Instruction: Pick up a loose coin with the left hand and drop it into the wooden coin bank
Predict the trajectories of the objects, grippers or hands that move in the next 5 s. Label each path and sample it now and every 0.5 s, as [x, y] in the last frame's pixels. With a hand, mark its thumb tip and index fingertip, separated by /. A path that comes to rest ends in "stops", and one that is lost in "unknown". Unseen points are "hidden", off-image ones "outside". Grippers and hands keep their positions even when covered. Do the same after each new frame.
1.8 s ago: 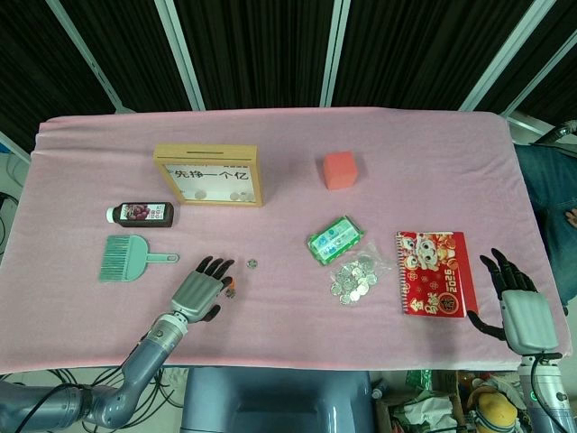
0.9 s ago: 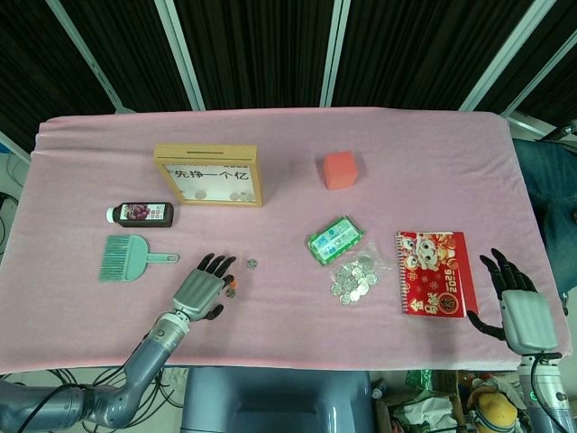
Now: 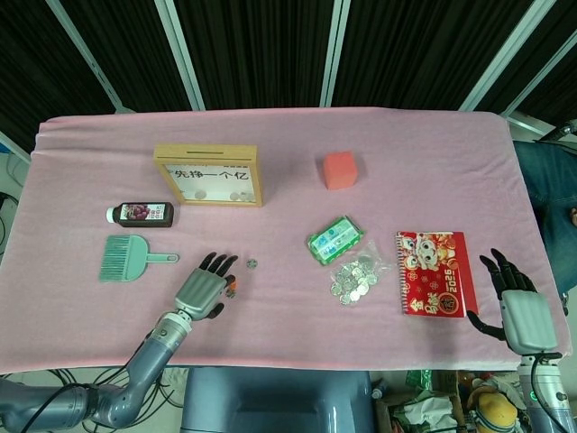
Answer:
left robot hand: [223, 305]/[233, 289] [223, 305]/[233, 289] [223, 305]/[233, 291] [223, 303]/[232, 292] [224, 301]/[231, 293] [224, 301]/[230, 294] [225, 301]/[230, 295] [225, 300]/[229, 295] [226, 299]/[234, 288] [227, 296]/[235, 284] [228, 294]/[232, 286]

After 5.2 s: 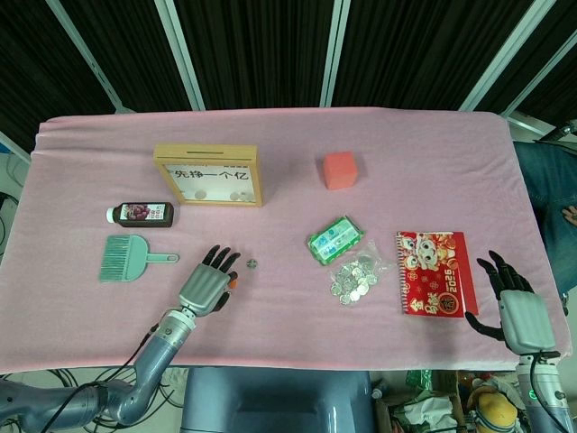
silver coin: [226, 295] [226, 294] [226, 292] [226, 292] [225, 286] [215, 264] [176, 204] [170, 139] [184, 134] [196, 139] [198, 146]
left robot hand: [228, 293]/[232, 287] [226, 292]/[230, 289] [225, 292]/[228, 290] [225, 292]/[228, 289] [223, 286]/[226, 283] [211, 265]/[214, 262] [171, 205]/[173, 200] [166, 137]/[167, 133] [180, 133]/[181, 129] [193, 138]/[194, 134] [195, 145]/[197, 142]

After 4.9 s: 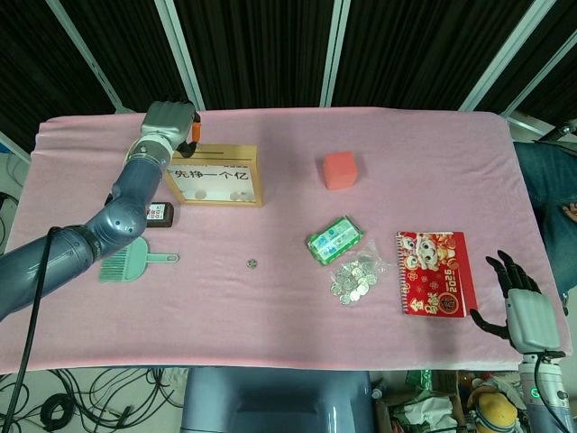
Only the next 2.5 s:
silver coin: [197, 145] [199, 149] [199, 158] [196, 195] stops
left robot hand: [195, 143]/[197, 141] [197, 148]/[199, 144] [196, 148]/[201, 135] [194, 138]/[205, 95] [133, 185]/[138, 123] [54, 281]/[48, 220]

